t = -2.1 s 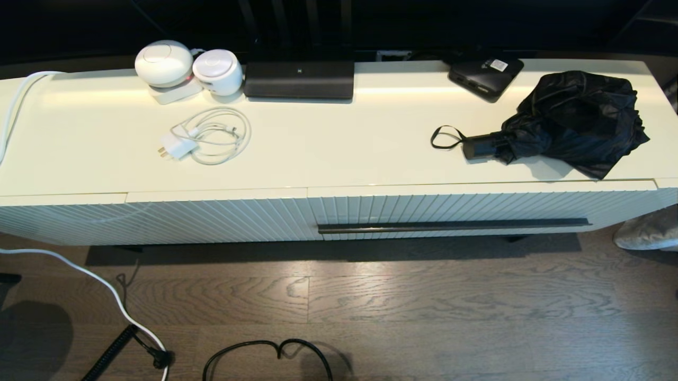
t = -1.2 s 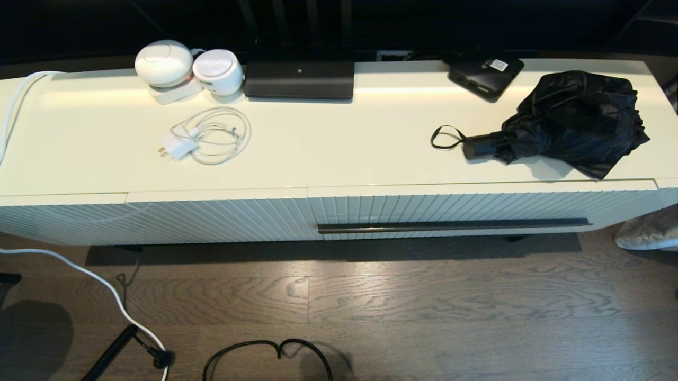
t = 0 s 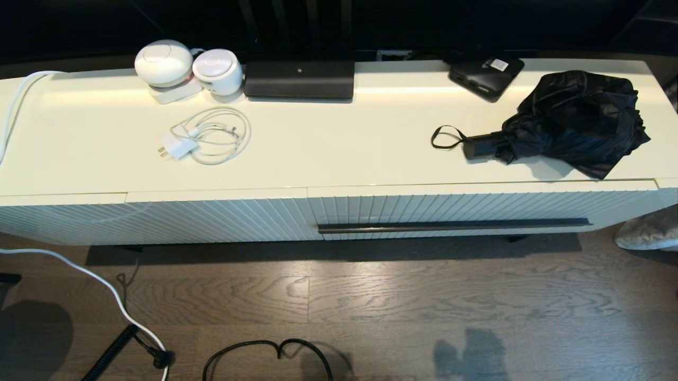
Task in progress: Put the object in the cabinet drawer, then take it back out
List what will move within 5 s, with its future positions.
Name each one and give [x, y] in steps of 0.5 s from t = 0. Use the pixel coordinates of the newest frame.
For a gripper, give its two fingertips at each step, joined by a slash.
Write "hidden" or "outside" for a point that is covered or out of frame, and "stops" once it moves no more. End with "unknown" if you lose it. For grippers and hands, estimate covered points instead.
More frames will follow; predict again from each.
robot's right gripper: outside [566, 284]/[566, 282] [504, 286]/[505, 278] [483, 313]/[486, 274] [472, 310]/[476, 263] [466, 298]/[473, 251] [460, 288]/[468, 242] [456, 281]/[465, 236] [454, 279]/[461, 235] [453, 272]/[459, 227] [467, 264]/[472, 215]

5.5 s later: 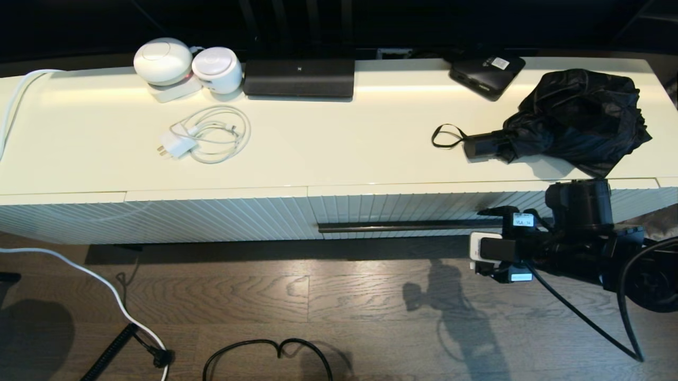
cream drawer with black handle: [468, 206] [468, 206] [468, 206] [468, 206] [468, 206] [468, 207] [472, 214] [475, 219] stops
robot's right gripper: [475, 265]/[479, 214] [471, 281]/[472, 230] [459, 273]/[462, 225] [458, 273]/[460, 225] [455, 273]/[457, 225] [457, 284]/[458, 235] [462, 300]/[461, 249] [469, 315]/[465, 261] [477, 322]/[473, 263] [533, 318]/[530, 283] [564, 263]/[565, 261]

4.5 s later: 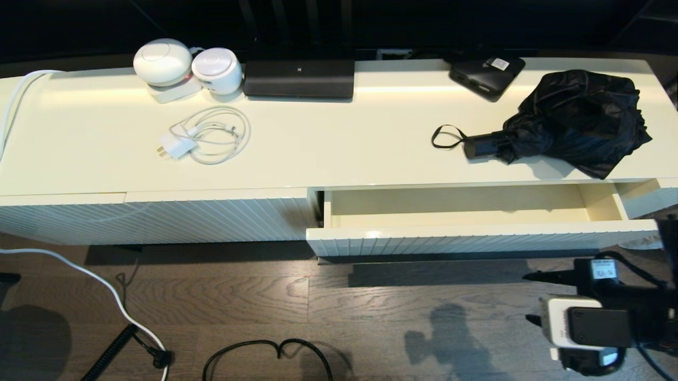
cream drawer with black handle: [475, 219] [475, 219] [475, 219] [475, 219] [475, 219] [476, 223] [477, 227] [478, 233] [481, 242] [483, 253] [484, 257]
robot's right gripper: [527, 319]/[524, 282] [568, 267]/[568, 265] [501, 222]/[501, 220] [484, 206]/[485, 205] [479, 200]/[480, 199] [476, 212]/[476, 210] [488, 225]/[488, 224] [494, 250]/[494, 249] [502, 276]/[502, 275] [516, 301]/[515, 299] [521, 308]/[521, 306]

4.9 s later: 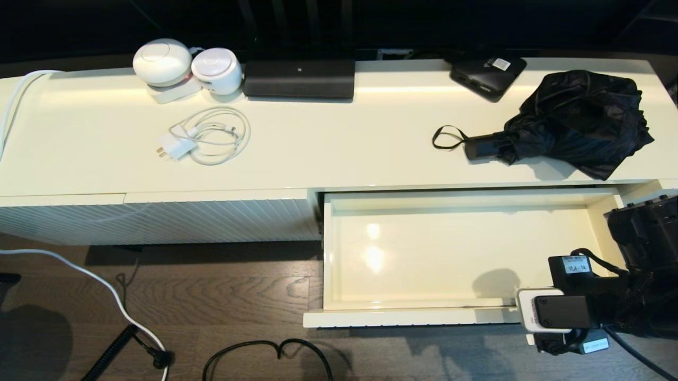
robot's right gripper: [521, 310]/[521, 309] [528, 270]/[528, 268] [513, 210]/[513, 208] [510, 168]/[511, 167] [530, 117]/[531, 117] [558, 87]/[560, 88] [538, 110]/[540, 111] [498, 124]/[526, 152] [504, 133]/[539, 174] [506, 120]/[541, 168] [510, 95]/[547, 152]

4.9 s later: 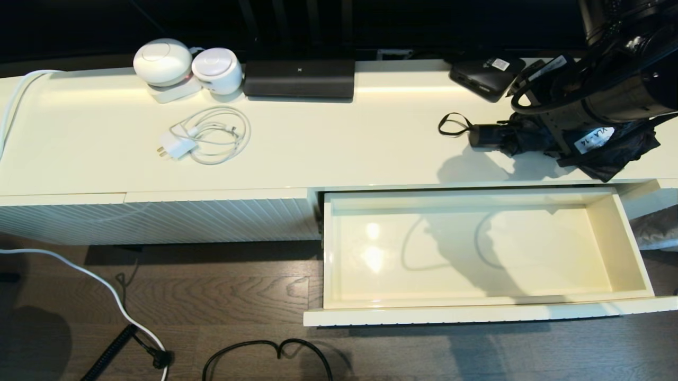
black folding umbrella: [576, 126] [576, 126] [576, 126] [576, 126] [574, 125] [577, 124] [577, 124] [589, 124] [604, 147] [609, 190] [613, 208]
robot's right gripper: [507, 98]/[545, 154] [527, 92]/[557, 148] [518, 101]/[547, 154] [510, 110]/[538, 161] [515, 123]/[530, 150] [519, 116]/[531, 141] [518, 126]/[532, 149] [538, 126]/[552, 149] [562, 155]/[582, 178] [570, 199]/[593, 223] [580, 213]/[604, 239]

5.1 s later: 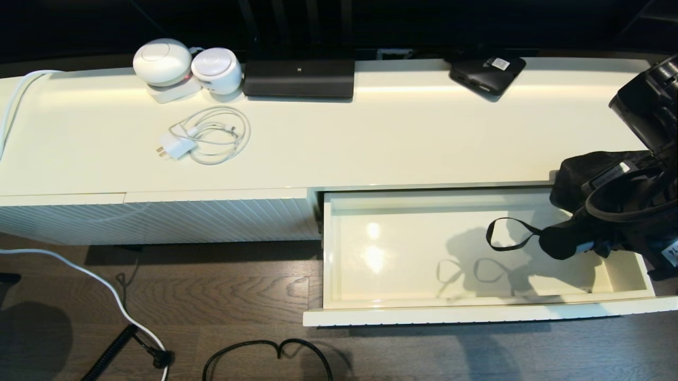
black folding umbrella: [613, 210] [580, 216] [567, 213] [556, 216] [521, 235] stops
robot's right gripper: [579, 215]/[603, 241] [542, 226]/[562, 249] [523, 223]/[543, 245] [516, 215]/[542, 245] [514, 196]/[552, 242] [542, 168]/[589, 224] [576, 174]/[606, 204] [620, 218]/[622, 219] [650, 312]/[651, 311] [642, 316]/[643, 315] [626, 339]/[627, 337]

